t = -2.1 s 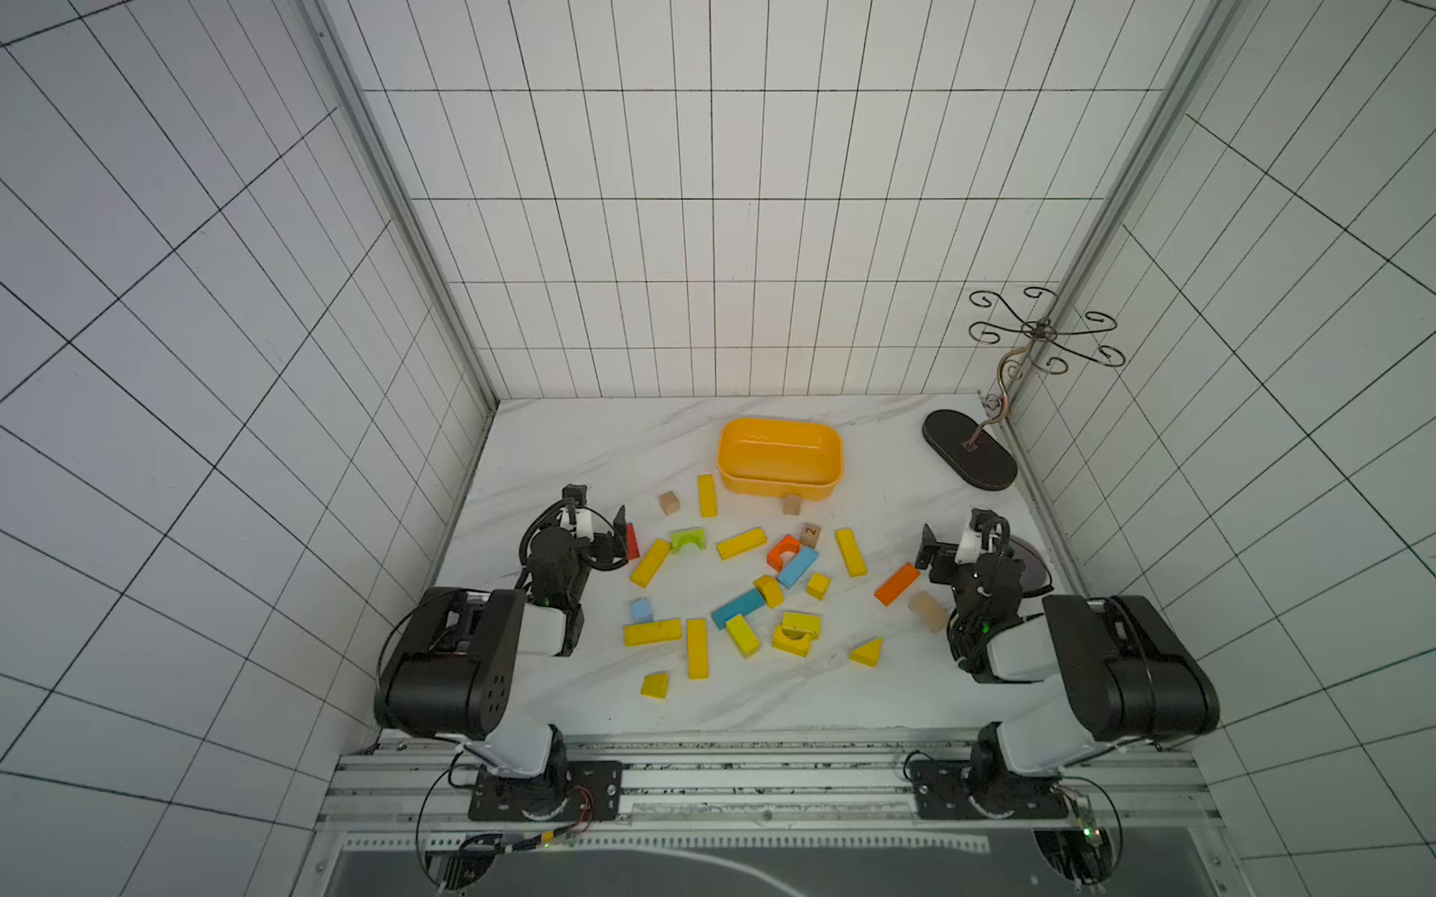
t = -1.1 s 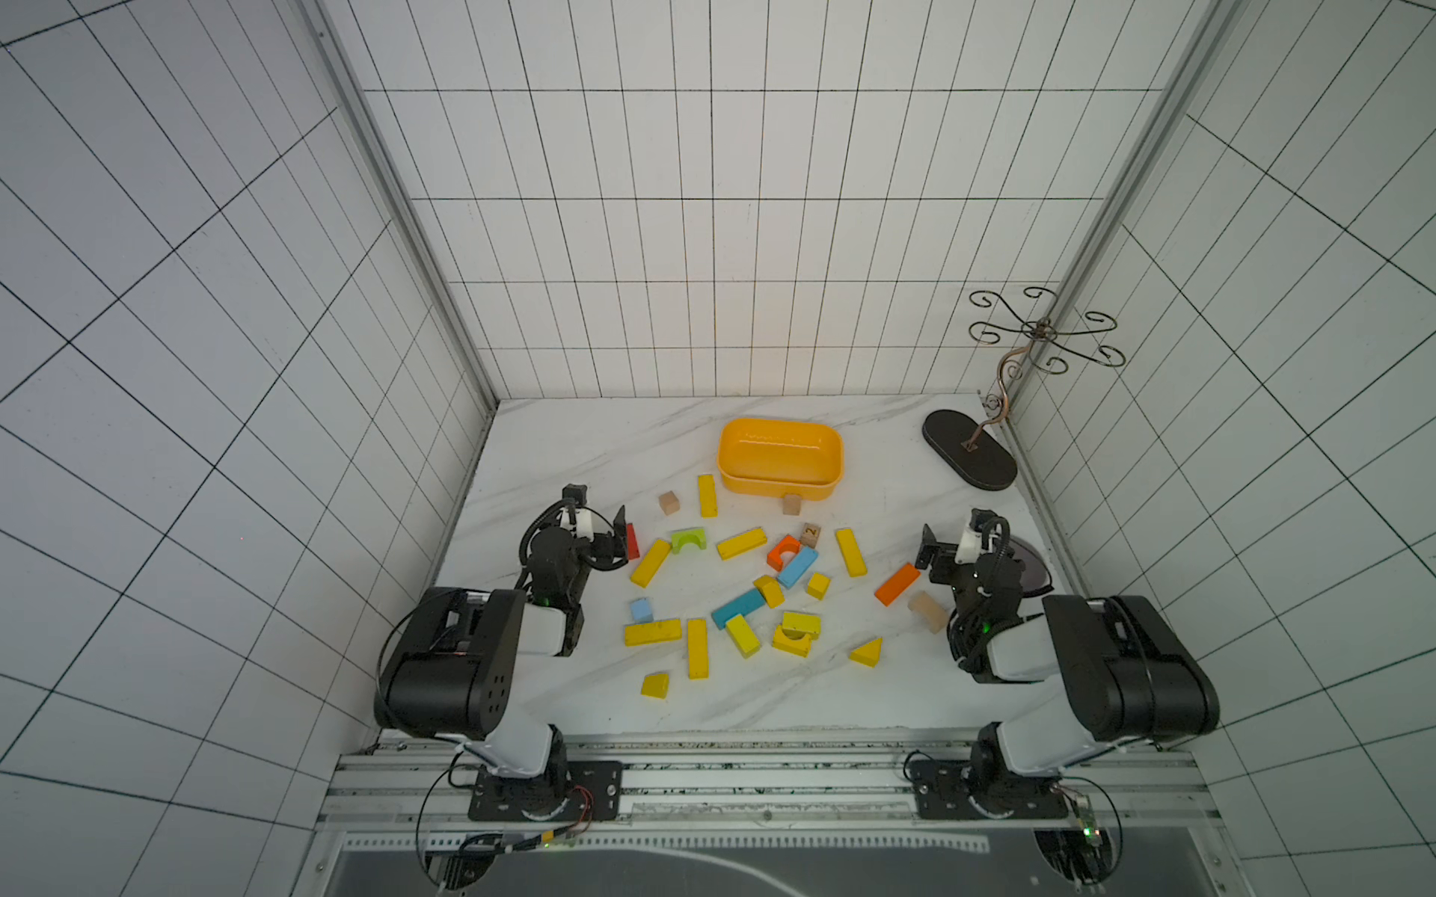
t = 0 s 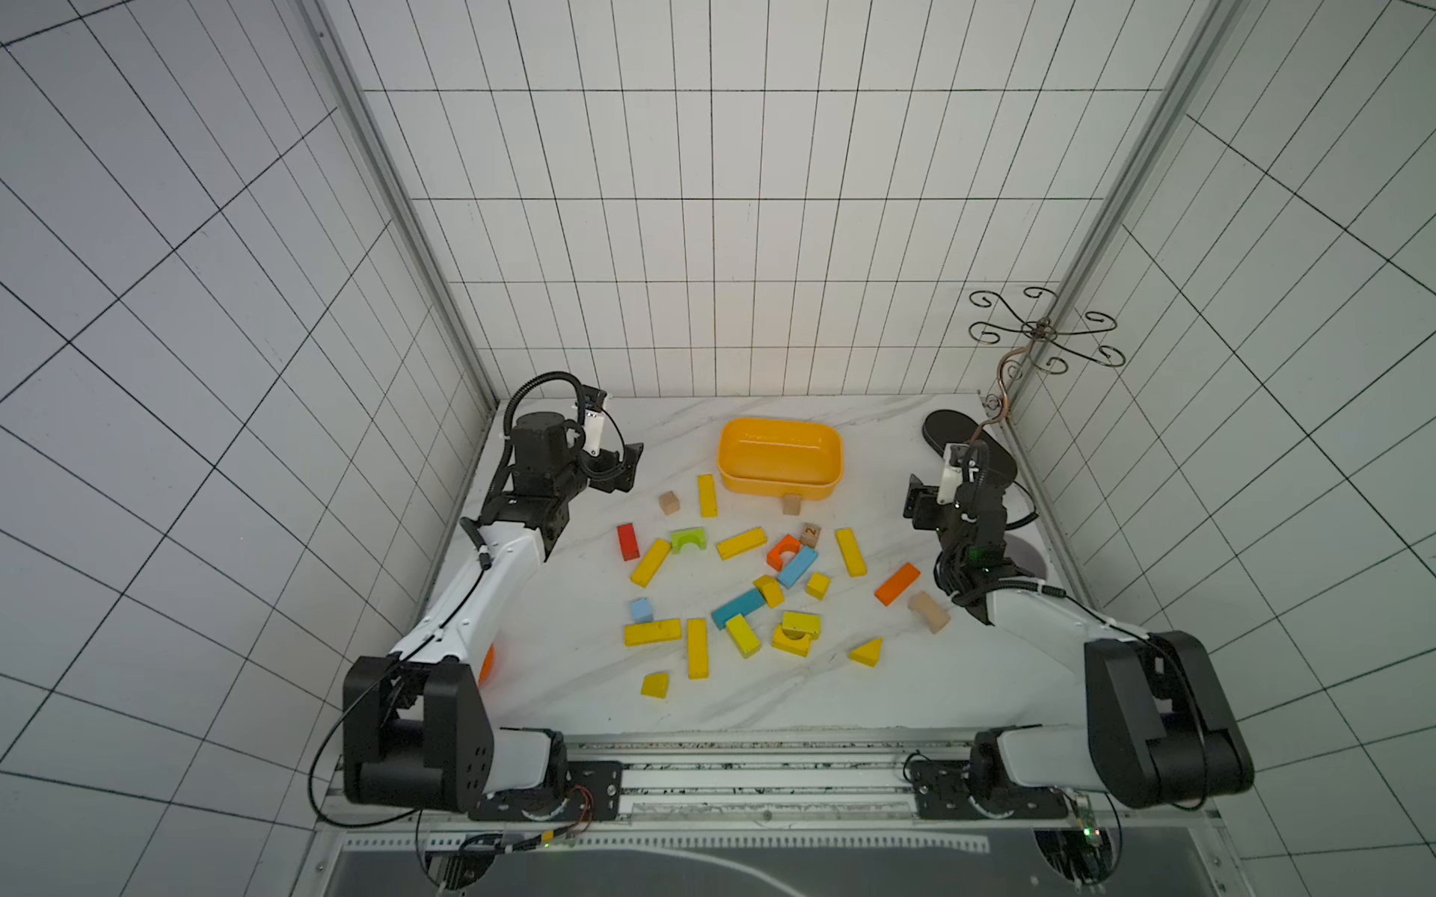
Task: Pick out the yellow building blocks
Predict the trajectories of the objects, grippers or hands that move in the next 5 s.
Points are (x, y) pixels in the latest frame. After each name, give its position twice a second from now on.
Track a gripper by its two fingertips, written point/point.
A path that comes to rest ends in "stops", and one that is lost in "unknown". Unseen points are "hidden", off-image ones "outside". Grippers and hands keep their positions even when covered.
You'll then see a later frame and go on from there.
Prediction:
long yellow block: (850, 552) (850, 552) (850, 552) (850, 552) (850, 552) (851, 552) (854, 554) (857, 554) hidden (800, 465) (797, 466)
left gripper: (597, 442)/(644, 446) (602, 460)/(638, 469) (608, 483)/(642, 494) (604, 504)/(637, 515) (596, 522)/(630, 533) (592, 532)/(625, 543) (590, 539)/(624, 550) (590, 542)/(624, 553) (592, 547)/(625, 558) (601, 553)/(632, 565) (619, 561)/(648, 575)
right gripper: (911, 475)/(956, 482) (868, 520)/(904, 521) (844, 553)/(878, 550) (838, 557)/(871, 552) (837, 558)/(868, 551) (840, 555)/(866, 549) (843, 554)/(863, 549) (839, 523)/(859, 518) (815, 470)/(835, 466) (789, 461)/(810, 459) (788, 465)/(809, 463)

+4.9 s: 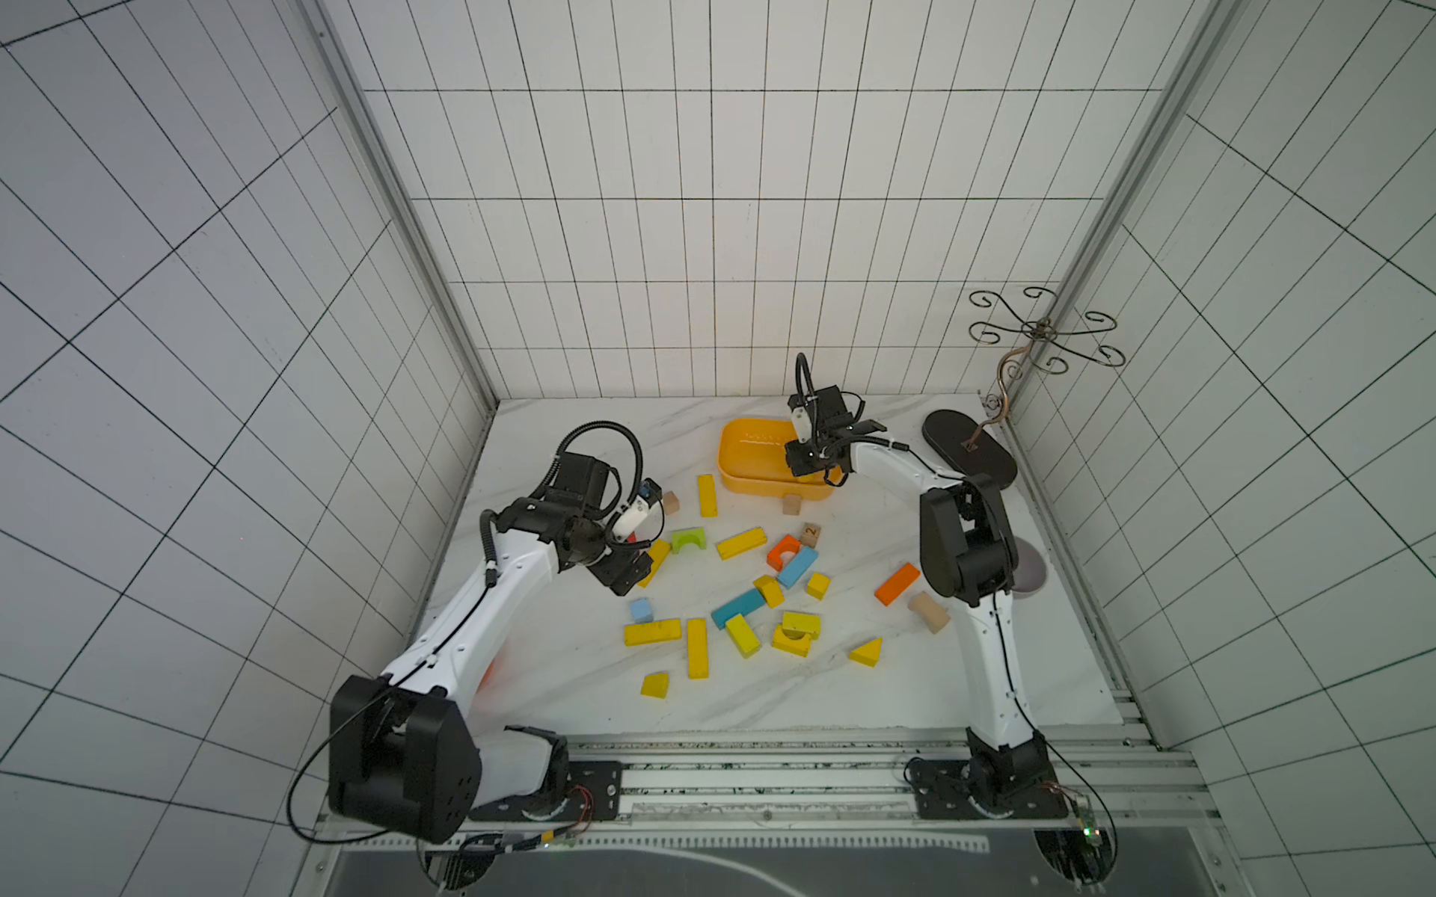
long yellow block: (651, 563) (651, 563) (651, 563) (651, 563) (650, 565) (652, 550) (675, 483) (711, 457) hidden (758, 465) (758, 466)
left gripper: (617, 561)/(646, 574) (628, 561)/(657, 579) (643, 565)/(670, 583) (644, 558)/(670, 575) (643, 556)/(663, 570) (645, 541)/(663, 554) (669, 474)/(687, 487) (713, 446)/(731, 459) (748, 440)/(766, 453) (751, 458)/(767, 471) (748, 458)/(767, 472)
right gripper: (788, 466)/(808, 464) (788, 460)/(812, 457) (819, 456)/(848, 453) (833, 487)/(865, 484) (837, 497)/(868, 495) (837, 507)/(869, 505) (839, 523)/(871, 521) (840, 545)/(871, 543) (843, 554)/(875, 552) stops

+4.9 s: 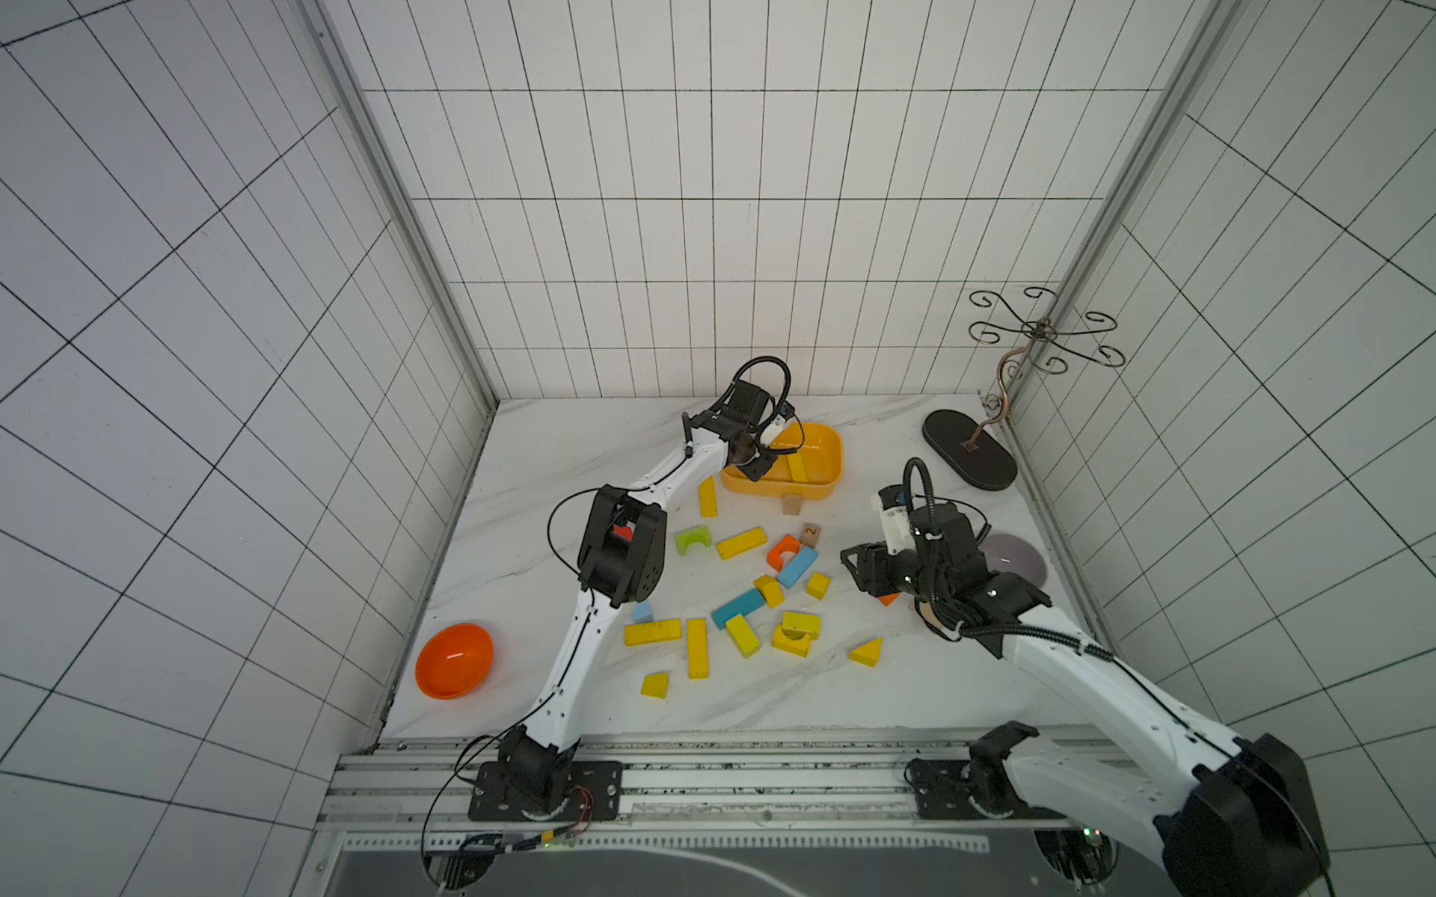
long yellow block: (707, 496) (707, 496) (707, 496) (707, 496) (703, 496) (693, 496) (684, 496) (679, 496) hidden hidden (758, 462)
left gripper: (749, 460)/(767, 473) (744, 450)/(765, 466) (691, 452)/(715, 461) (688, 478)/(715, 485) (689, 492)/(714, 498) (683, 492)/(706, 499) (678, 493)/(698, 500) (672, 492)/(690, 499) (689, 458)/(707, 466) (743, 437)/(761, 449) (749, 452)/(766, 464)

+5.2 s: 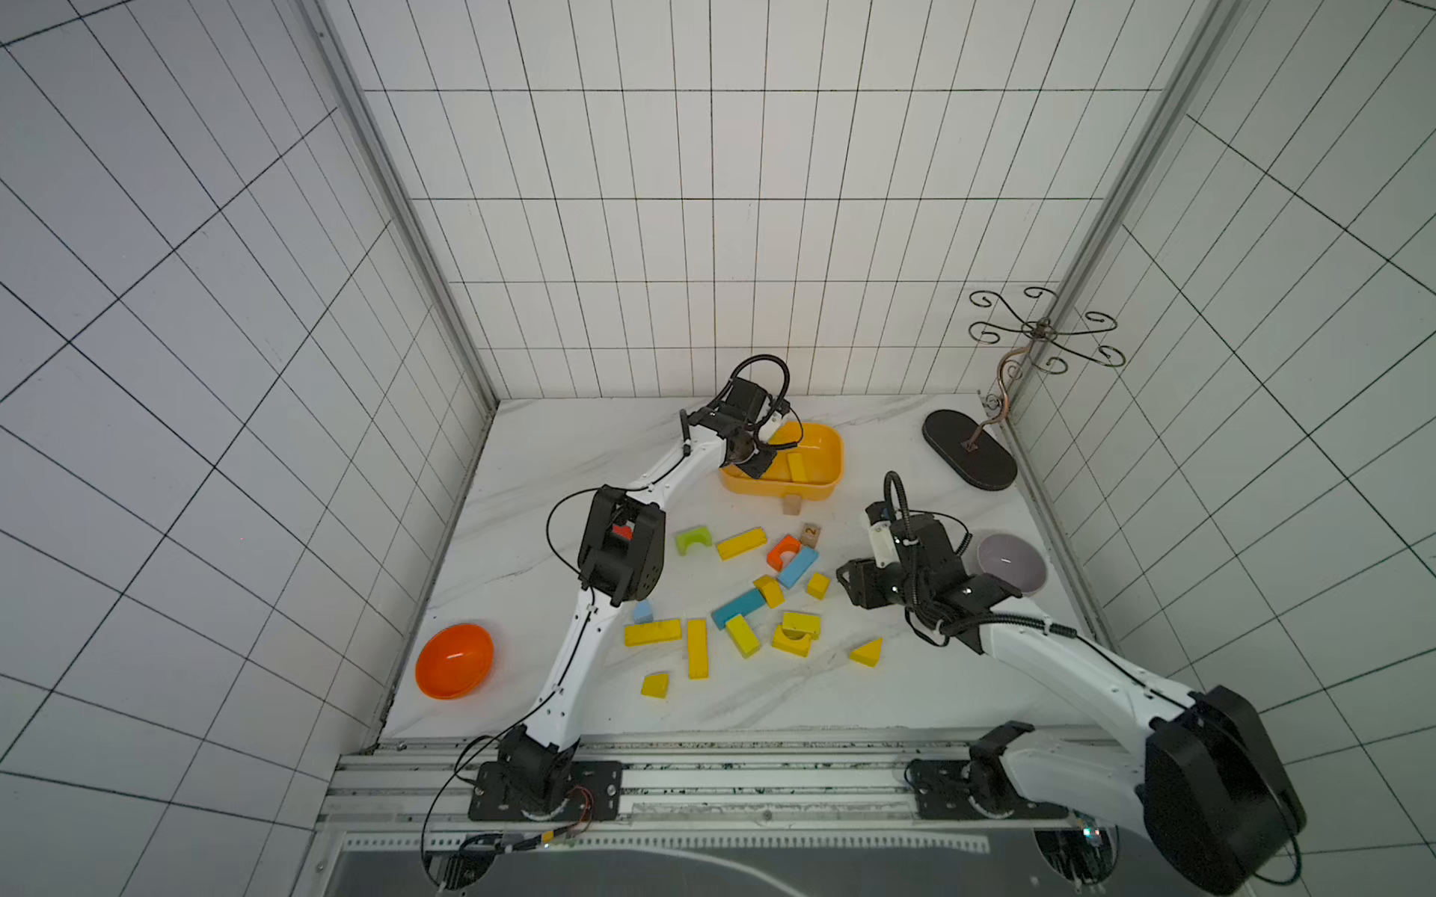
left gripper: (752, 457)/(767, 469) (749, 456)/(769, 469) (739, 439)/(764, 454) (710, 425)/(739, 439) (687, 470)/(713, 484) (664, 515)/(687, 529) (654, 532)/(677, 545) (653, 534)/(675, 547) (650, 540)/(673, 553) stops
right gripper: (835, 576)/(866, 570) (825, 586)/(854, 577) (818, 597)/(847, 588) (815, 606)/(842, 594) (811, 600)/(837, 587) (807, 594)/(832, 580) (807, 590)/(827, 579) (810, 590)/(828, 579) (805, 572)/(823, 561) (798, 524)/(815, 515) (793, 461)/(811, 454)

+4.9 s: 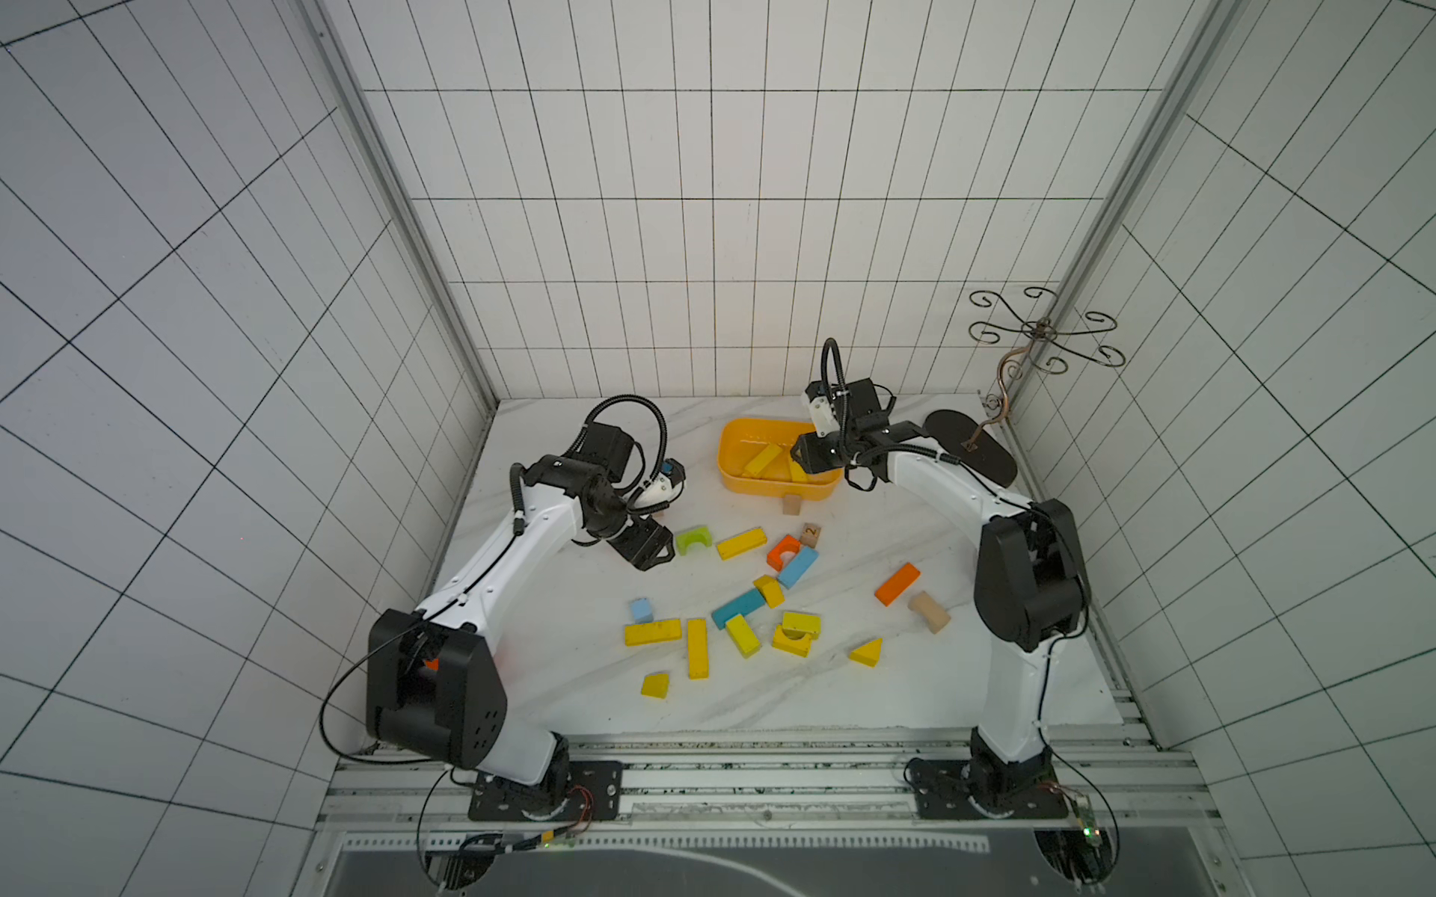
long yellow block: (740, 543) (740, 543) (740, 543) (740, 543) (740, 543) (740, 543) (740, 543) (736, 545) hidden hidden (745, 464)
left gripper: (646, 545)/(669, 558) (683, 548)/(704, 565) (709, 545)/(727, 565) (724, 538)/(740, 560) (732, 534)/(746, 557) (735, 534)/(747, 554) (736, 534)/(745, 552) (732, 533)/(743, 551) (734, 487)/(747, 503) (735, 451)/(750, 464) (737, 458)/(753, 469)
right gripper: (794, 460)/(812, 453) (791, 463)/(809, 458) (788, 464)/(810, 458) (825, 422)/(851, 417) (858, 451)/(889, 449) (866, 485)/(899, 483) (868, 501)/(902, 498) (868, 507)/(902, 505) (864, 517)/(897, 514) (855, 536)/(888, 532) (828, 571)/(858, 562)

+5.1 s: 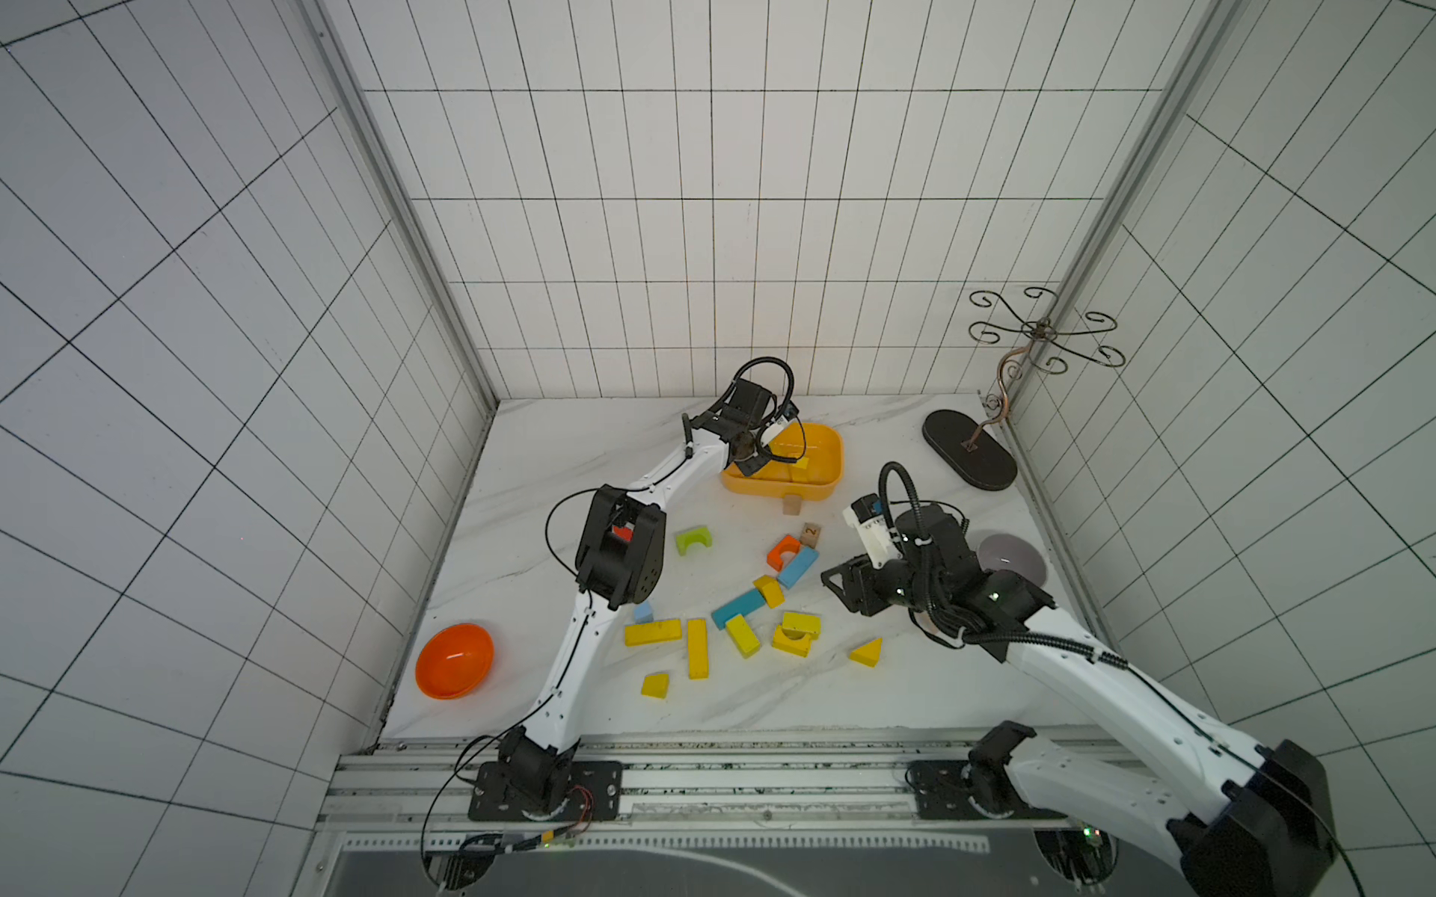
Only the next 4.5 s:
yellow arch block: (790, 641) (790, 641) (790, 641) (790, 641) hidden hidden hidden hidden (788, 619) (785, 532)
left gripper: (738, 460)/(754, 471) (725, 438)/(747, 449) (698, 422)/(726, 432) (604, 460)/(638, 465) (585, 502)/(621, 506) (582, 518)/(618, 522) (579, 524)/(615, 529) (579, 525)/(615, 529) (579, 532)/(615, 536) (585, 552)/(618, 560)
right gripper: (821, 581)/(850, 570) (800, 609)/(826, 593) (782, 637)/(805, 616) (778, 649)/(798, 629) (776, 652)/(796, 632) (777, 650)/(794, 631) (781, 648)/(794, 632) (781, 644)/(794, 628) (781, 628)/(794, 614) (777, 535)/(792, 523)

